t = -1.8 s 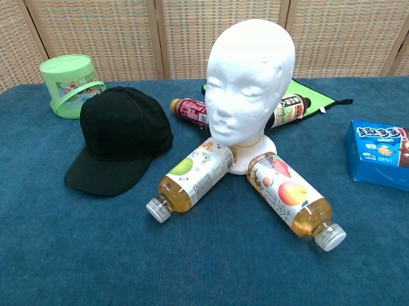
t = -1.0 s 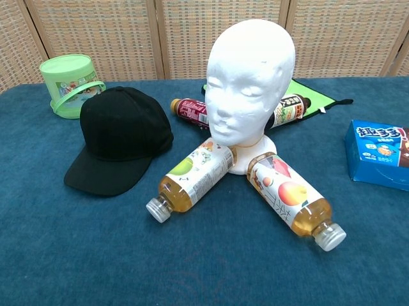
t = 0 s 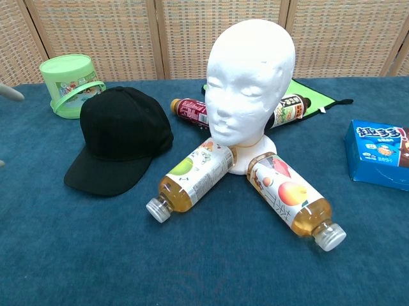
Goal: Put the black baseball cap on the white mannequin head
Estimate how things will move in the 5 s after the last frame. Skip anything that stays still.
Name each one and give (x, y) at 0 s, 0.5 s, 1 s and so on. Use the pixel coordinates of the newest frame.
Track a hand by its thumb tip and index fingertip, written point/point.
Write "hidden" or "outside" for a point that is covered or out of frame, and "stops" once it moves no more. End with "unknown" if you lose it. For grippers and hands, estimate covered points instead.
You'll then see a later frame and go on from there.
black baseball cap: (120, 140) (120, 140) (120, 140) (121, 139) (121, 139) (124, 137) (127, 134) (127, 133) (126, 131) (129, 128) (127, 115)
left robot hand: (4, 163)/(24, 98) (48, 175)/(69, 127) (63, 184)/(90, 132) (71, 187)/(98, 138) (78, 189)/(104, 146) (84, 188)/(106, 156) (89, 184)/(108, 159) (88, 181)/(106, 157) (88, 177)/(104, 155) (89, 170)/(105, 151) (85, 149)/(102, 133)

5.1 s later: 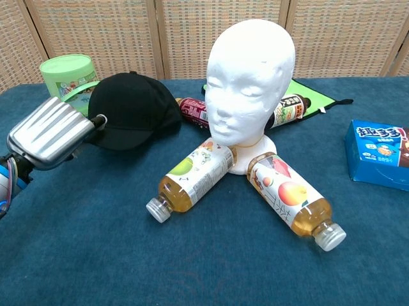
black baseball cap: (127, 112) (114, 72) (111, 43) (115, 1) hidden (275, 1) (273, 8) (272, 18) (268, 24) (262, 26) (263, 35)
left robot hand: (84, 144)/(101, 129) (65, 100)/(83, 82) (52, 69)/(72, 54) (42, 0)/(65, 0) outside outside (212, 8)/(239, 0) (215, 28)/(240, 18) (215, 38)/(238, 28) (209, 35)/(232, 24) (206, 38)/(229, 28)

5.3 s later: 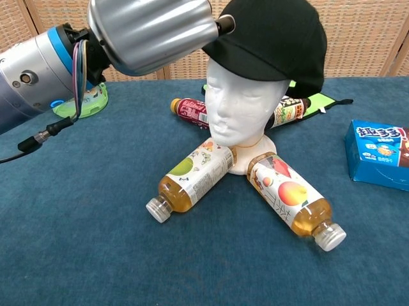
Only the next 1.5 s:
black baseball cap: (265, 43) (259, 50) (254, 55) (248, 61)
left robot hand: (205, 44)/(227, 34) (193, 54)/(222, 37) (179, 61)/(234, 27) (163, 66)/(237, 22)

